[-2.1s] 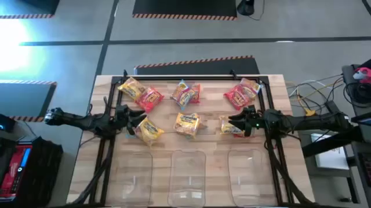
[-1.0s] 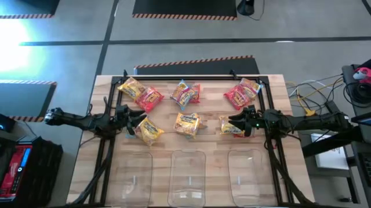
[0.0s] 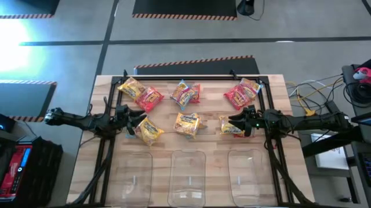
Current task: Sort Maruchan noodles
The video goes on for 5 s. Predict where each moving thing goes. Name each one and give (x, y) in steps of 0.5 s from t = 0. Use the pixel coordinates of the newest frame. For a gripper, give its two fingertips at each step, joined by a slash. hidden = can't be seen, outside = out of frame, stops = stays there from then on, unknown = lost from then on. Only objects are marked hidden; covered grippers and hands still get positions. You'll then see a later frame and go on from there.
robot's left gripper: (146, 112)/(147, 115) (145, 112)/(147, 115) (145, 112)/(147, 115) (145, 112)/(147, 115) (146, 112)/(147, 115) (142, 106)/(144, 109) (133, 95)/(133, 97) (129, 90)/(129, 93) (129, 86)/(131, 89) (128, 82)/(132, 84) (133, 85)/(137, 87)
robot's right gripper: (228, 122)/(228, 119) (228, 122)/(228, 119) (228, 122)/(228, 118) (232, 110)/(232, 105) (232, 109)/(234, 103) (236, 104)/(238, 98) (243, 95)/(244, 89) (230, 88)/(234, 84) (233, 92)/(237, 91) (228, 92)/(233, 92) (223, 92)/(227, 92)

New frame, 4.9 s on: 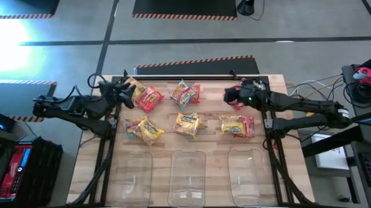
robot's left gripper: (132, 84)/(137, 85) (140, 88)/(145, 90) (156, 92)/(161, 94) (167, 97)/(171, 99) (170, 96)/(174, 97) (172, 93)/(176, 95) (174, 94)/(177, 95) (169, 97)/(173, 97) (171, 98)/(176, 98) (175, 101)/(179, 101) (175, 101)/(179, 101)
robot's right gripper: (225, 90)/(229, 91) (217, 92)/(221, 92) (203, 99)/(207, 99) (198, 100)/(200, 100) (197, 98)/(200, 98) (197, 97)/(201, 97) (197, 98)/(200, 98) (197, 97)/(200, 98) (197, 96)/(201, 97) (195, 100)/(199, 101) (190, 98)/(193, 99)

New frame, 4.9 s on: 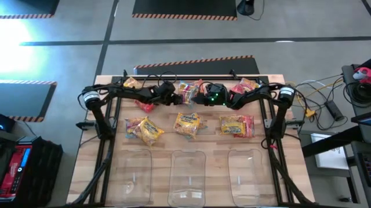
blue, pink and yellow noodle packet: (187, 94) (186, 94) (185, 94) (185, 93) (185, 93) (185, 93) (185, 93) (187, 93) (199, 97) (215, 115) (231, 135)
robot's left gripper: (175, 101)/(179, 101) (175, 101)/(179, 101) (175, 101)/(179, 101) (175, 101)/(179, 101) (175, 101)/(179, 101) (175, 101)/(179, 101) (176, 97)/(180, 97) (172, 90)/(176, 90) stops
robot's right gripper: (191, 99)/(194, 100) (188, 98)/(192, 98) (190, 99)/(195, 98) (190, 98)/(196, 97) (186, 99)/(191, 99) (187, 99)/(190, 99) (187, 99)/(190, 99) (189, 99)/(191, 99) (205, 102)/(207, 100) (222, 125)/(223, 123) (239, 149)/(240, 146)

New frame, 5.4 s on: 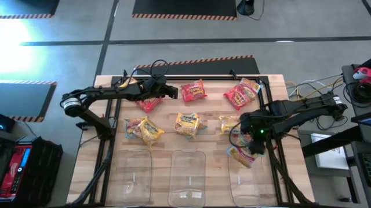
clear plastic container: (248, 177) (248, 177) (248, 177) (248, 177) (248, 176) (248, 176) (241, 174) (243, 173) stops
robot's left gripper: (172, 89)/(176, 90) (172, 89)/(176, 90) (171, 89)/(175, 90) (170, 88)/(174, 88) (170, 88)/(174, 88) (170, 88)/(174, 88) (170, 88)/(174, 88) (170, 88)/(174, 88) (170, 88)/(174, 88) (174, 90)/(178, 91) (179, 106)/(182, 107)
robot's right gripper: (253, 154)/(253, 151) (255, 152)/(253, 148) (256, 153)/(253, 149) (253, 152)/(251, 147) (251, 152)/(249, 148) (250, 153)/(248, 148) (248, 153)/(248, 149) (249, 152)/(247, 147) (246, 152)/(244, 146) (242, 138)/(243, 133) (210, 124)/(213, 122)

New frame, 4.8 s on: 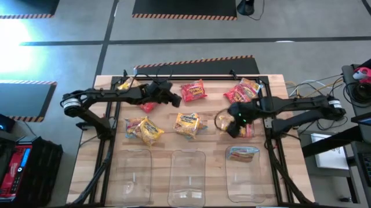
robot's left gripper: (178, 98)/(182, 99) (178, 116)/(181, 118) (178, 121)/(181, 124) (179, 125)/(182, 128) (178, 127)/(182, 130) (179, 127)/(183, 129) (179, 126)/(183, 129) stops
robot's right gripper: (226, 129)/(229, 126) (203, 125)/(205, 124) (201, 126)/(204, 125) (201, 118)/(204, 117) (197, 118)/(199, 117) (196, 120)/(199, 119) (196, 118)/(199, 118) (195, 119)/(199, 118) (192, 118)/(196, 119) (191, 119)/(195, 119) (191, 122)/(195, 122)

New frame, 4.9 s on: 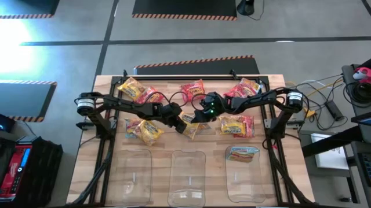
yellow Maruchan noodle packet: (188, 125) (188, 126) (189, 127) (190, 128) (194, 125) (195, 127) (192, 140) (188, 151) (187, 155) (188, 158) (189, 158)
robot's left gripper: (181, 124)/(185, 127) (181, 124)/(185, 127) (184, 123)/(187, 125) (184, 118)/(188, 120) (183, 112)/(187, 113) (182, 109)/(186, 110) (180, 105)/(184, 107) (177, 104)/(181, 106) (175, 103)/(179, 105) stops
robot's right gripper: (191, 122)/(195, 122) (192, 122)/(195, 122) (192, 122)/(194, 122) (193, 124)/(194, 124) (198, 122)/(200, 121) (201, 123)/(201, 121) (198, 136)/(198, 134) (195, 150)/(195, 146) (194, 153)/(193, 148) (197, 158)/(195, 153) (195, 159)/(193, 154)

